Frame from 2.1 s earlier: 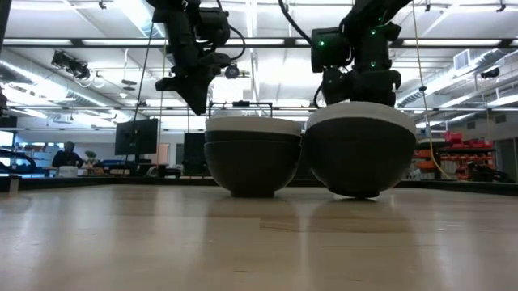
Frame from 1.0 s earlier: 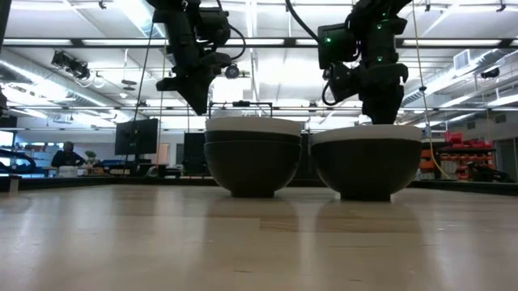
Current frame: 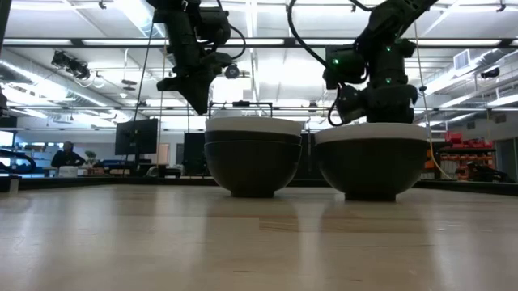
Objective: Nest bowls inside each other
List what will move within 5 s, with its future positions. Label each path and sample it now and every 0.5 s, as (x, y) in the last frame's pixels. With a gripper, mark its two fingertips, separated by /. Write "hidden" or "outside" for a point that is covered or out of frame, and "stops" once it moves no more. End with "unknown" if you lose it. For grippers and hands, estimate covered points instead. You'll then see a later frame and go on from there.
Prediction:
dark bowl: (372, 169) (392, 169) (385, 155) (343, 96) (303, 73) (280, 88) (279, 104) (278, 120) (279, 130) (282, 134) (288, 138)
white bowl: (372, 155) (392, 154) (386, 140) (345, 81) (306, 60) (282, 75) (281, 91) (279, 107) (279, 117) (282, 122) (288, 128)
white bowl: (253, 145) (253, 145) (253, 145) (253, 145) (253, 145) (256, 146) (264, 146) (271, 146) (277, 147) (281, 147) (287, 148)
dark bowl: (253, 158) (253, 158) (253, 158) (253, 158) (253, 158) (256, 158) (263, 158) (271, 158) (277, 159) (281, 159) (286, 160)
dark bowl: (253, 168) (253, 168) (253, 168) (253, 168) (253, 168) (256, 168) (263, 168) (271, 168) (277, 168) (281, 168) (286, 169)
robot's left gripper: (203, 113)/(206, 112) (204, 113)/(207, 112) (202, 114)/(205, 113) (180, 120)/(181, 120) (164, 129)/(165, 129) (142, 154)/(143, 153) (172, 154)/(173, 154) (201, 149)/(201, 148) stops
robot's right gripper: (393, 165)/(392, 168) (389, 170)/(389, 171) (377, 158)/(377, 159) (337, 92)/(338, 93) (309, 88)/(309, 89) (275, 101)/(275, 102) (276, 128)/(276, 129) (286, 130)/(286, 130) (285, 124)/(286, 128) (291, 120)/(292, 125) (296, 104)/(298, 109)

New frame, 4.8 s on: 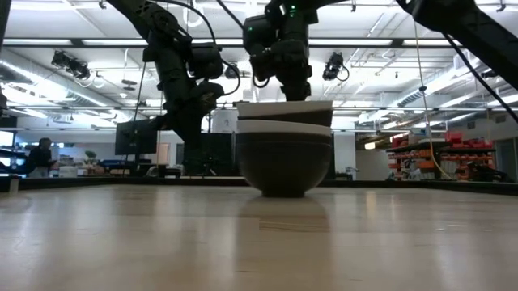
robot's left gripper: (199, 150)/(201, 149) (199, 150)/(201, 149) (199, 150)/(201, 149) (199, 150)/(201, 149) (199, 150)/(201, 149) (212, 145)/(212, 145) (216, 88)/(217, 87) (210, 21)/(210, 20) outside outside outside
robot's right gripper: (294, 112)/(295, 116) (299, 77)/(301, 82) (288, 83)/(288, 84) (288, 108)/(288, 109) (294, 120)/(294, 120) (285, 66)/(285, 66) (302, 1)/(302, 2) outside outside outside outside

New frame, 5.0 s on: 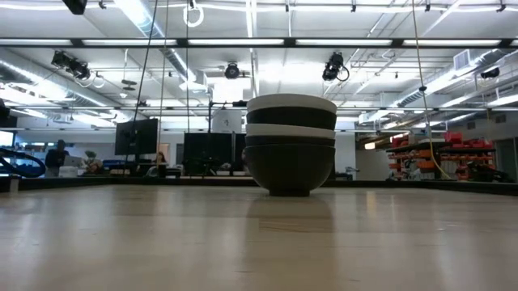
robot's left gripper: outside outside outside outside outside outside outside (136, 15)/(134, 13) (139, 27)/(139, 26) stops
robot's right gripper: outside outside outside outside outside outside outside (377, 49)/(376, 50) (370, 69)/(370, 70) (386, 31)/(385, 32) (399, 16)/(398, 17)

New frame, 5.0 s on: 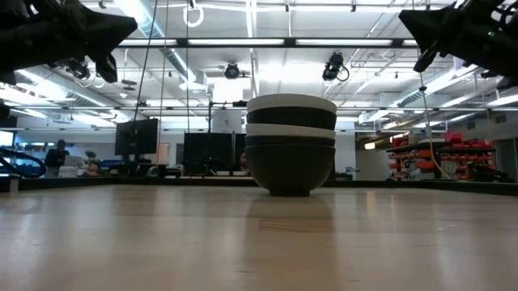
robot's left gripper: (139, 27)/(138, 25) (139, 26)/(138, 23) (139, 24)/(138, 23) (140, 31)/(139, 30) (147, 51)/(146, 49) (149, 63)/(148, 61) stops
robot's right gripper: (399, 16)/(398, 17) (412, 5)/(411, 6) outside (393, 51)/(393, 52) (389, 71)/(389, 72) (389, 99)/(390, 100) (390, 105)/(390, 106) stops

